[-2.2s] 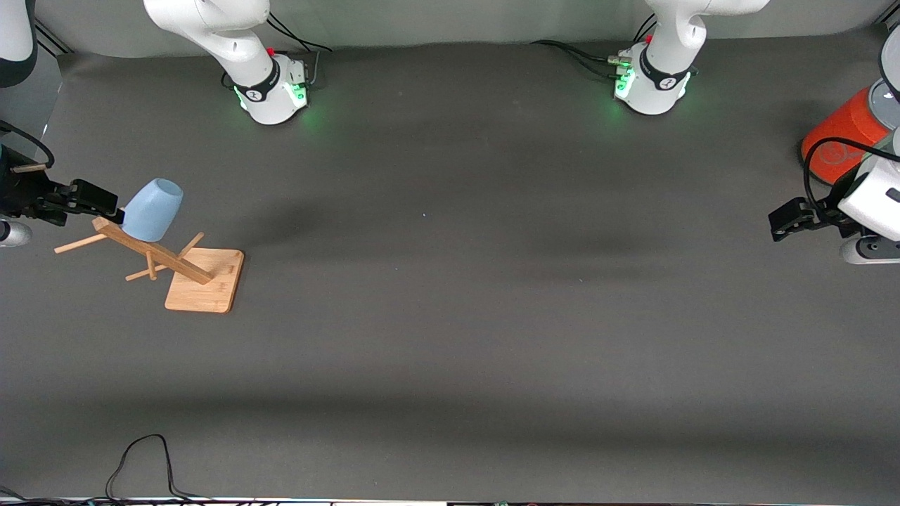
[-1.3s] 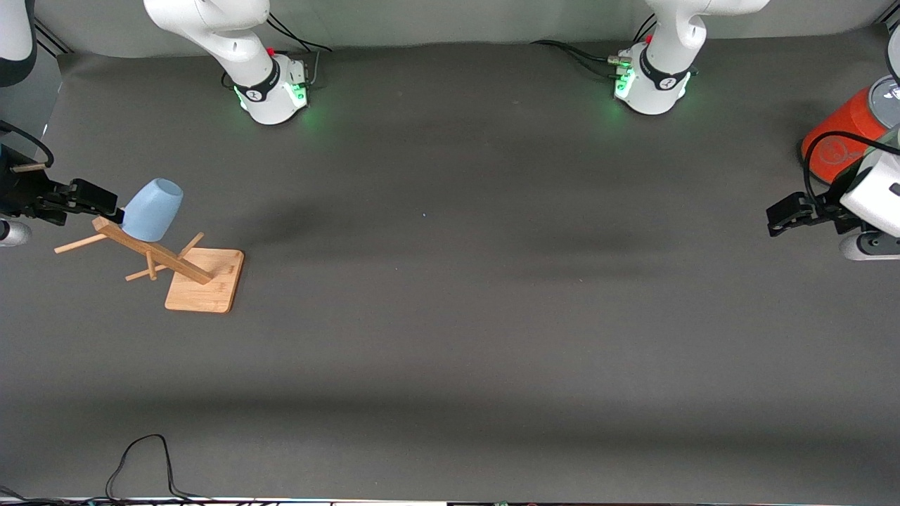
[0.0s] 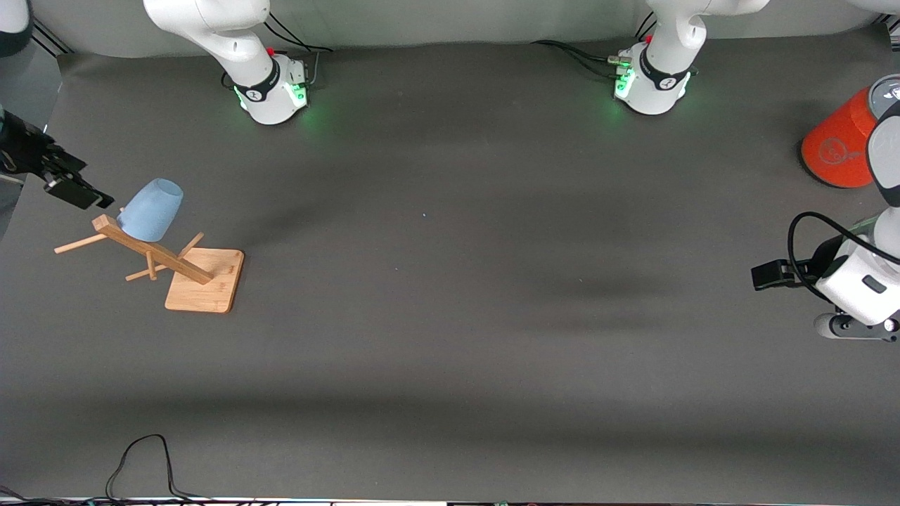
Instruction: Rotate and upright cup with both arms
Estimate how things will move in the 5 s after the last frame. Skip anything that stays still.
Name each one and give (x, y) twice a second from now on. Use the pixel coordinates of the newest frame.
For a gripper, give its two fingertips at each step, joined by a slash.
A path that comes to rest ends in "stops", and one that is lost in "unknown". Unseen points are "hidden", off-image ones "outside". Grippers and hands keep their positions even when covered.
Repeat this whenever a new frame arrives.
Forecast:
light blue cup: (152, 209) (152, 209) (152, 209) (152, 209) (153, 208) (165, 194) (213, 174) (299, 166) (406, 206) (464, 229) (484, 237)
robot's right gripper: (83, 169)/(108, 202) (120, 187)/(139, 221) (140, 198)/(158, 231) (143, 200)/(161, 231) (146, 203)/(161, 230) (150, 187)/(167, 215) (198, 160)/(214, 192) (290, 155)/(299, 191) (403, 193)/(405, 229) (462, 217)/(459, 249) (479, 228)/(476, 255)

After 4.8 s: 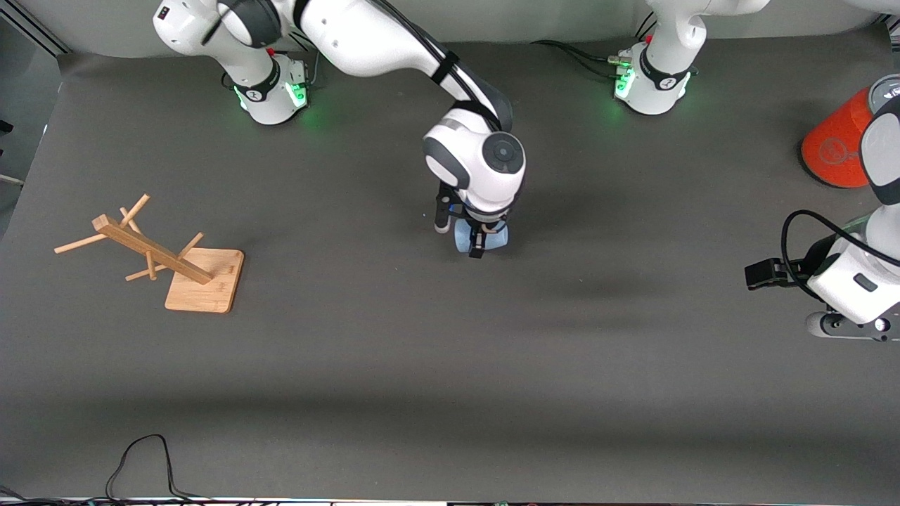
robot's left gripper: (752, 285)/(812, 286) (751, 284)/(812, 286) (751, 284)/(812, 286) (750, 284)/(811, 286) (750, 284)/(810, 286) (739, 283)/(799, 286) (719, 281)/(779, 288) (672, 276)/(732, 281) (580, 260)/(637, 260) (485, 238)/(532, 232) (442, 243)/(481, 241)
robot's right gripper: (475, 223)/(472, 252) (482, 230)/(479, 257) (481, 229)/(477, 261) (485, 227)/(481, 260) (457, 210)/(458, 248) (323, 224)/(343, 268) (178, 231)/(214, 266) (102, 224)/(146, 241) (69, 232)/(122, 230) (54, 233)/(109, 227) (56, 233)/(111, 227)

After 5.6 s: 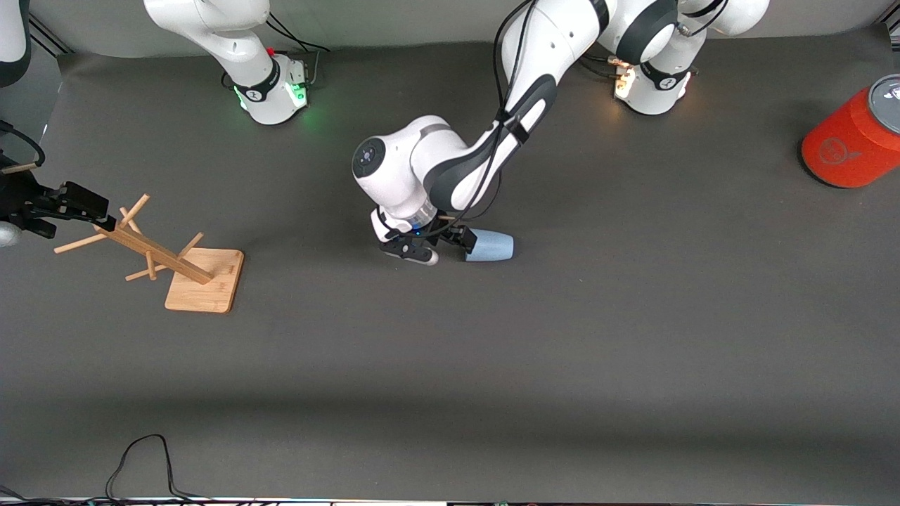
light blue cup: (488, 246) (488, 246) (488, 246) (491, 242) (506, 235) hidden hidden (517, 270) (509, 268) (495, 264) (488, 261)
robot's left gripper: (436, 241)/(469, 249) (450, 242)/(478, 255) (460, 245)/(483, 258) (482, 253)/(485, 256) (504, 249)/(507, 251) (571, 257)/(575, 258) (605, 275)/(609, 276) (552, 279)/(557, 280) (519, 275)/(523, 275) (503, 272)/(507, 273) (498, 269)/(501, 269)

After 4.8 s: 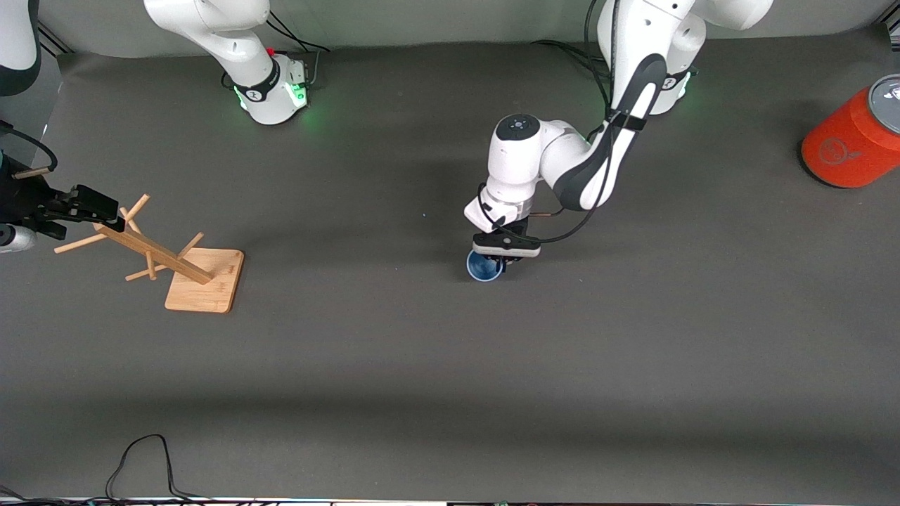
robot's left gripper: (497, 268)/(501, 268) (491, 268)/(510, 270) (484, 269)/(524, 271) (496, 285)/(538, 286) (533, 291)/(582, 294) (640, 289)/(697, 294) (693, 242)/(757, 244) (718, 220)/(779, 219) (757, 218)/(822, 214) (779, 230)/(845, 225) (796, 225)/(863, 219)

